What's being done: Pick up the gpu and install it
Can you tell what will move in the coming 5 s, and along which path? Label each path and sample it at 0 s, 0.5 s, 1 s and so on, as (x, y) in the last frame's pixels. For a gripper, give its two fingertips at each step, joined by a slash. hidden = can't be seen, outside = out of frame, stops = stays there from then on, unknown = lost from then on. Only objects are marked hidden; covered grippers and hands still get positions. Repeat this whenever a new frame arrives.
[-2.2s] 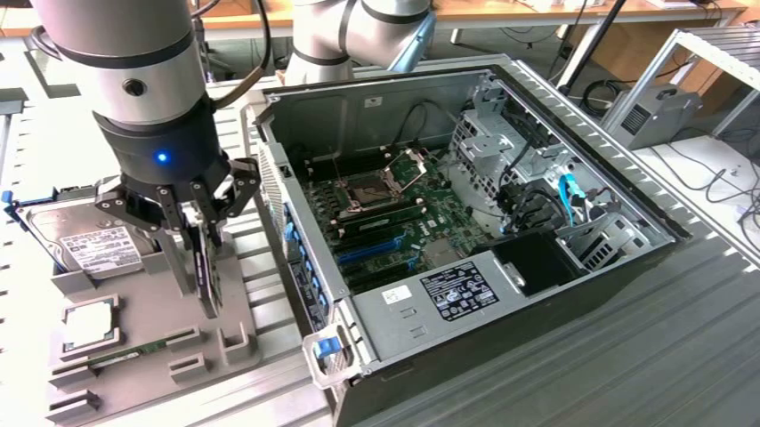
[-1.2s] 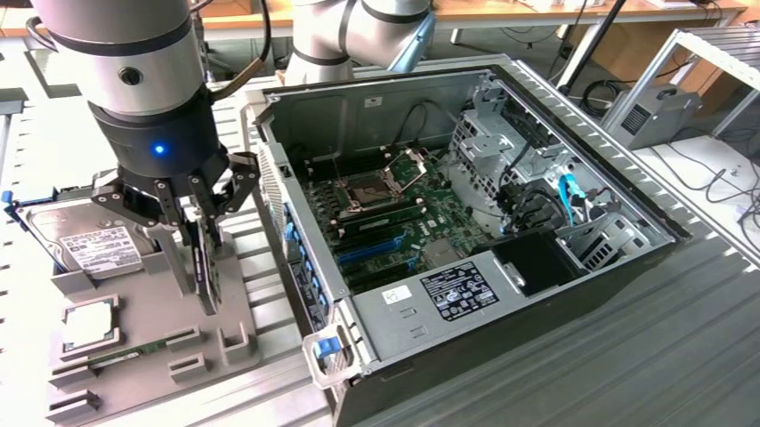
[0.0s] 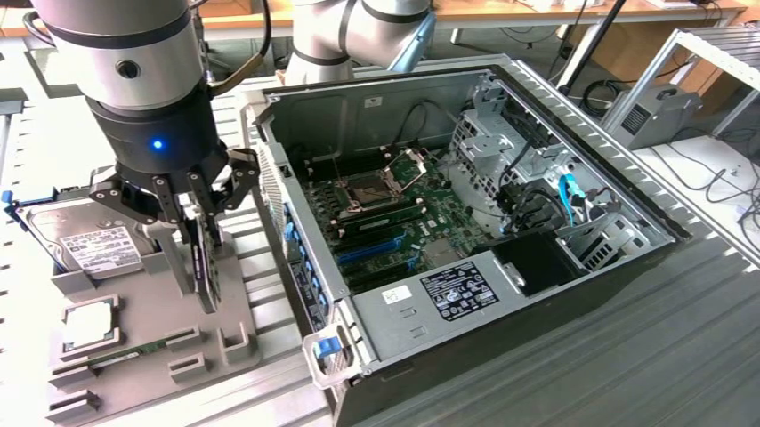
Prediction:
graphics card: (203, 256) (203, 255) (203, 255) (203, 254) (203, 252) (202, 250) (201, 248) (200, 246) stops

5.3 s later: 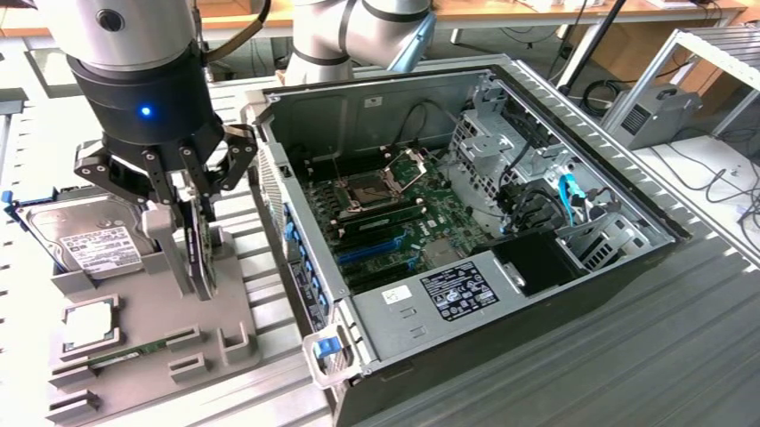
graphics card: (198, 240) (197, 239) (197, 238) (197, 237) (197, 237) (196, 234) (195, 230) (194, 226) (193, 223) stops
gripper: (208, 216)/(186, 220) (208, 215)/(186, 219) (207, 214)/(186, 219) (207, 214)/(186, 218) (207, 214)/(186, 218) (206, 210)/(184, 214) (205, 204)/(182, 208) (203, 198)/(180, 202) stops

